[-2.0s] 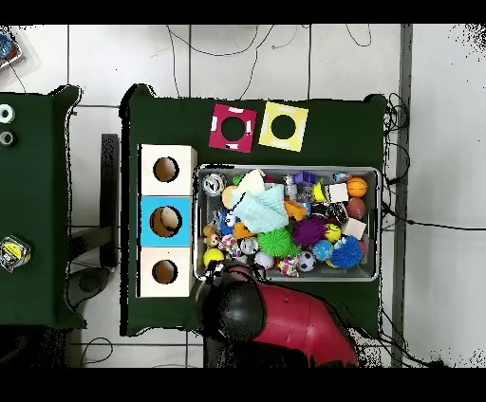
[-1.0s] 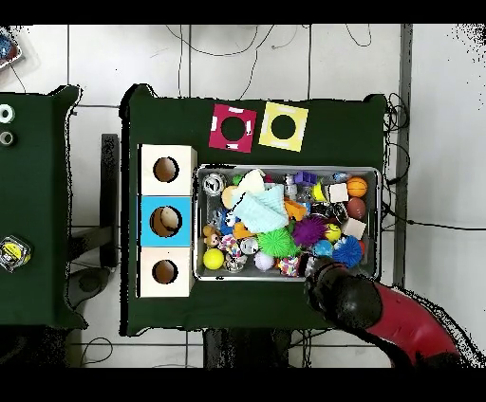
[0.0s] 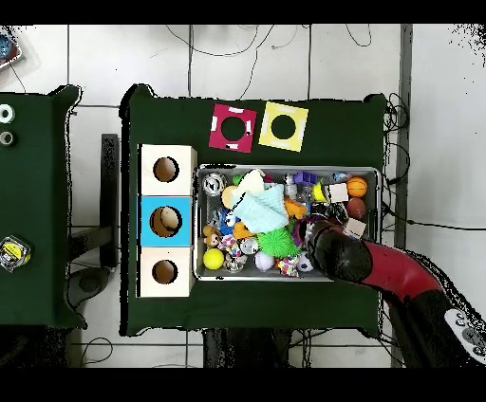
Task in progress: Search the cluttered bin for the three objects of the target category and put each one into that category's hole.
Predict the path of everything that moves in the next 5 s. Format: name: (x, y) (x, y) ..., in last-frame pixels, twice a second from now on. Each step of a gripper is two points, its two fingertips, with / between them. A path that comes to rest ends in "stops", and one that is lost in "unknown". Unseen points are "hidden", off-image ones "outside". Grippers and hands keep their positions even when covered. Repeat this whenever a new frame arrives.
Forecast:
orange toy brick: (291, 208) (288, 206) (287, 206) (282, 204) (275, 203) (279, 205) (287, 207) (286, 207) (281, 205) (282, 204) (283, 202)
gripper: (306, 220)/(321, 221) (315, 214)/(329, 215) (316, 213)/(330, 214) (306, 200)/(321, 201) (290, 193)/(306, 194) (299, 195)/(314, 197) (311, 201)/(325, 204) (309, 204)/(323, 206) (302, 200)/(316, 203) stops

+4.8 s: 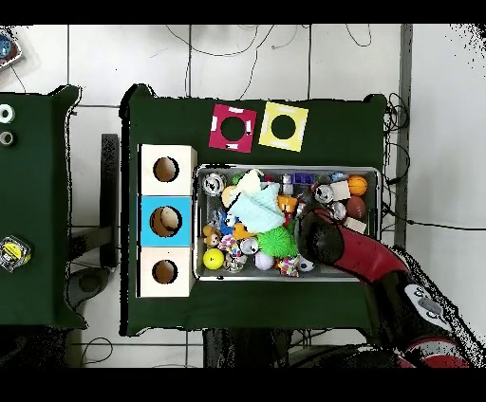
silver drink can: (302, 196) (302, 196) (301, 195) (300, 195) (300, 195) (300, 195) (300, 195) (300, 195) (300, 197) (295, 205) hidden
orange toy brick: (284, 203) (282, 200) (277, 199) (273, 198) (275, 198) (276, 199) (276, 199) (276, 199) (275, 199) (268, 205) (271, 200)
light blue cloth: (256, 209) (255, 208) (254, 207) (253, 207) (254, 207) (254, 207) (254, 208) (254, 208) (253, 208) (248, 212) (247, 212)
gripper: (304, 199)/(318, 202) (303, 195)/(317, 198) (295, 191)/(308, 196) (291, 189)/(303, 195) (294, 190)/(306, 196) (296, 189)/(309, 195) (298, 188)/(310, 194) (297, 188)/(310, 193) (297, 188)/(308, 193) (293, 194)/(304, 200) (288, 203)/(300, 208)

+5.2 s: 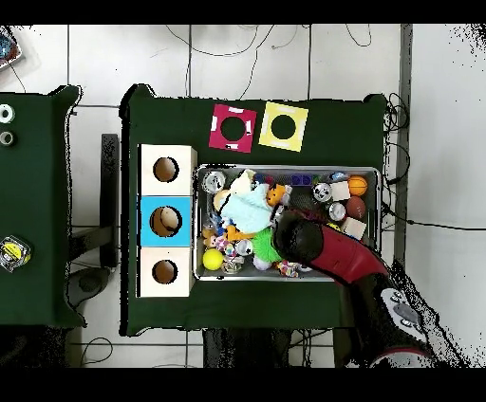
orange toy brick: (275, 196) (289, 193) stops
gripper: (285, 206)/(297, 211) (284, 219)/(296, 224) (289, 229)/(299, 234) (285, 242)/(296, 246) (282, 239)/(292, 242) (275, 231)/(285, 234) (249, 225)/(258, 228) (234, 224)/(243, 228) (220, 233)/(229, 238) (210, 233)/(219, 238) (193, 227)/(202, 233)

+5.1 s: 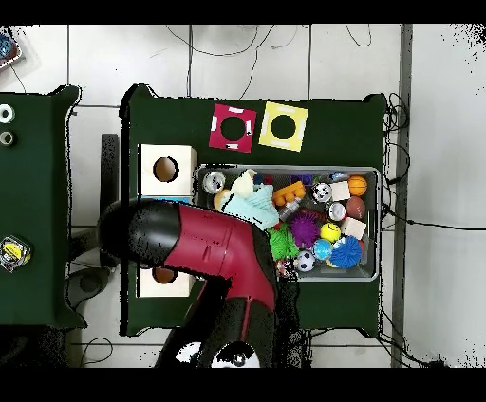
gripper: (178, 228)/(186, 234) (159, 231)/(167, 238) (154, 229)/(162, 235) (158, 227)/(166, 233) (160, 227)/(167, 233) (162, 225)/(169, 231) (165, 221)/(172, 227) (168, 221)/(174, 226) (165, 217)/(178, 228) (165, 218)/(177, 229) (164, 223)/(177, 235)

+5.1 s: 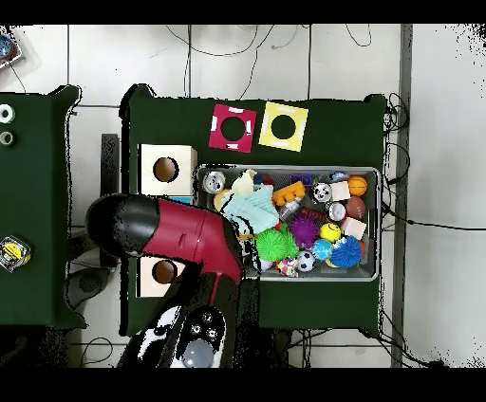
gripper: (163, 223)/(176, 235) (192, 210)/(205, 223) (264, 194)/(276, 208) (307, 187)/(319, 201) (275, 210)/(288, 223) (251, 230)/(264, 243) (245, 232)/(257, 243) (239, 229)/(252, 240) (233, 232)/(245, 242) (239, 221)/(250, 231) (245, 207)/(257, 218)

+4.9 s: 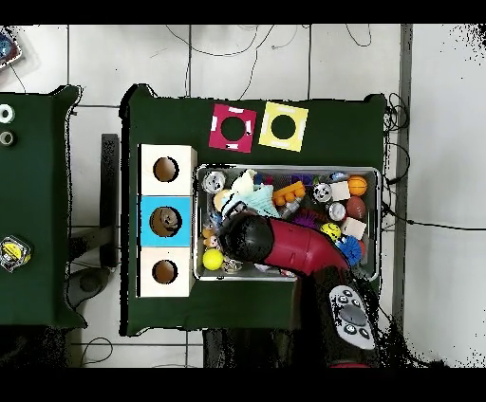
gripper: (245, 210)/(257, 220) (244, 202)/(256, 212) (262, 221)/(274, 233) (292, 237)/(303, 251) (295, 233)/(307, 244) (259, 242)/(273, 249) (235, 246)/(250, 251) (225, 248)/(241, 251) (226, 254)/(242, 254) (256, 258)/(272, 257) (272, 260)/(288, 259)

